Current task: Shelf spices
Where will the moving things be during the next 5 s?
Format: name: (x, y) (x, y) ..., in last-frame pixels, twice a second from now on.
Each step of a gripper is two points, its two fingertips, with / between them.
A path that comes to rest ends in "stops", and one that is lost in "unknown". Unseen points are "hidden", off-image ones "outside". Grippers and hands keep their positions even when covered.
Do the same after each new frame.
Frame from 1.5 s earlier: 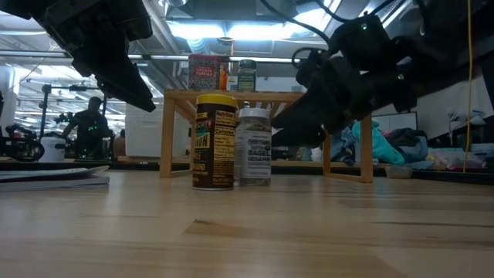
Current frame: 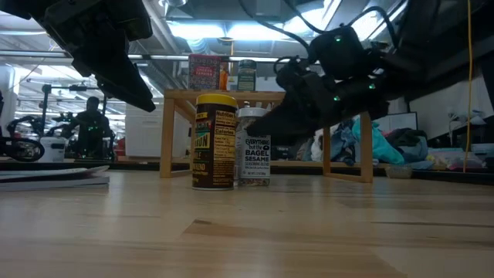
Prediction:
white-lidded bagel seasoning jar: (252, 147) (252, 146) (251, 146) (258, 116) (265, 85) (272, 55) (276, 59) (273, 68) (268, 74) stops
robot's right gripper: (246, 124)/(245, 137) (240, 129)/(239, 141) (242, 138)/(241, 145) (243, 125)/(243, 133) (256, 69)/(255, 82) (265, 45)/(267, 55) (271, 42)/(273, 50) (268, 64)/(269, 71) (262, 73)/(264, 78) stops

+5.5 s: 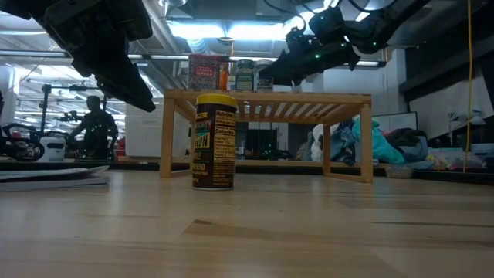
brown canister with yellow lid: (215, 142) (215, 142) (215, 142) (215, 142) (215, 142) (215, 142) (215, 142) (215, 142) (215, 142) (216, 139) (223, 122)
robot's right gripper: (260, 68)/(265, 76) (273, 53)/(276, 63) (283, 33)/(281, 58) (265, 13)/(273, 42) (240, 34)/(267, 65) (216, 32)/(251, 76) (204, 78)/(246, 108) (198, 98)/(243, 122) (188, 110)/(230, 134) (191, 114)/(230, 134) (200, 119)/(224, 131)

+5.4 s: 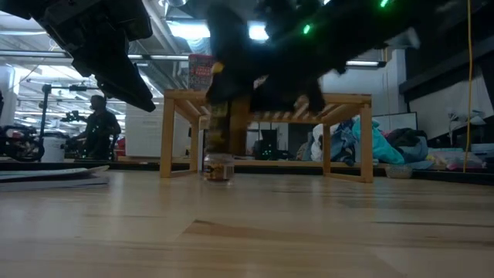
brown canister with yellow lid: (229, 109) (285, 38) (304, 12) (299, 33) (294, 54) (289, 74) stops
robot's right gripper: (210, 91)/(233, 101) (268, 24)/(285, 31) outside/(303, 3) (291, 26)/(294, 33) (285, 52)/(286, 58) (284, 67)/(285, 73) (285, 66)/(285, 75) (283, 56)/(283, 65) (293, 9)/(293, 18) outside outside

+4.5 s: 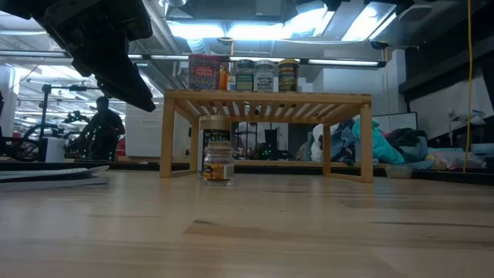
robot's left gripper: (153, 108)/(150, 99) (158, 108)/(157, 100) (167, 132)/(167, 132) (143, 148)/(135, 147) (20, 113)/(2, 103) outside (136, 162)/(136, 162) (162, 163)/(162, 163) (180, 159)/(180, 159) (187, 156)/(187, 156) (189, 155)/(189, 155)
robot's right gripper: outside outside outside outside outside/(335, 6) (354, 96)/(339, 101) (306, 107)/(308, 100) (283, 128)/(286, 126) (264, 147)/(265, 146) (252, 136)/(253, 136) (250, 136)/(250, 136)

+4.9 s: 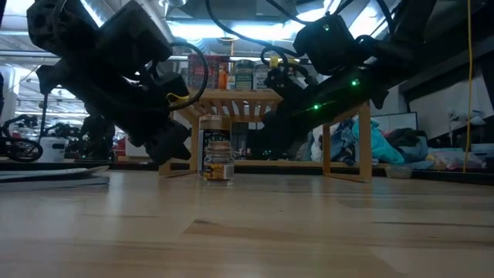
small glass spice jar: (218, 163) (218, 163) (218, 163) (218, 163) (218, 163) (217, 163) (217, 163) (212, 163) (192, 162) (179, 162) (169, 162)
tall gold-lidded jar with black label: (215, 148) (215, 148) (214, 148) (214, 148) (213, 148) (207, 148) (204, 148) (204, 148) (195, 148) stops
robot's left gripper: (189, 155)/(189, 155) (190, 154)/(190, 154) (189, 152)/(189, 152) (190, 152)/(190, 152) (190, 151)/(190, 151) (190, 151)/(190, 151) (175, 154)/(175, 154) (174, 154)/(174, 154) (173, 155)/(173, 155) (163, 158)/(163, 158) (137, 158)/(137, 158)
robot's right gripper: (250, 136)/(250, 136) (250, 153)/(251, 153) (242, 159)/(242, 159) (235, 150)/(236, 150) (238, 149)/(239, 149) (224, 143)/(224, 143) (229, 141)/(229, 141) (231, 144)/(231, 144) (200, 152)/(201, 151) (198, 151)/(199, 151) (207, 152)/(208, 152)

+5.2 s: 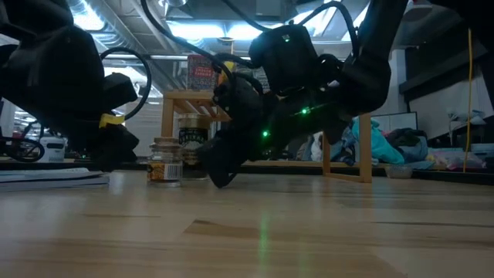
tall gold-lidded jar with black label: (194, 147) (194, 147) (194, 147) (179, 146) (175, 146) (175, 146) (169, 146) (159, 145) stops
red smoked paprika tin: (203, 73) (203, 73) (203, 73) (203, 73) (203, 73) (203, 73) (202, 73) (191, 64) (191, 64) (195, 68) (197, 71)
small orange bottle: (222, 76) (222, 76) (222, 76) (222, 76) (222, 76) (222, 76) (221, 76) (214, 69) (214, 69) (216, 73) (217, 75)
robot's right gripper: (209, 150)/(209, 149) (222, 148)/(222, 148) (219, 142)/(219, 142) (197, 131)/(198, 131) (207, 129)/(207, 129) (204, 131)/(205, 131) (190, 120)/(191, 120) (183, 122)/(183, 121) (191, 125)/(192, 125) (200, 130)/(201, 129) (204, 133)/(204, 133)

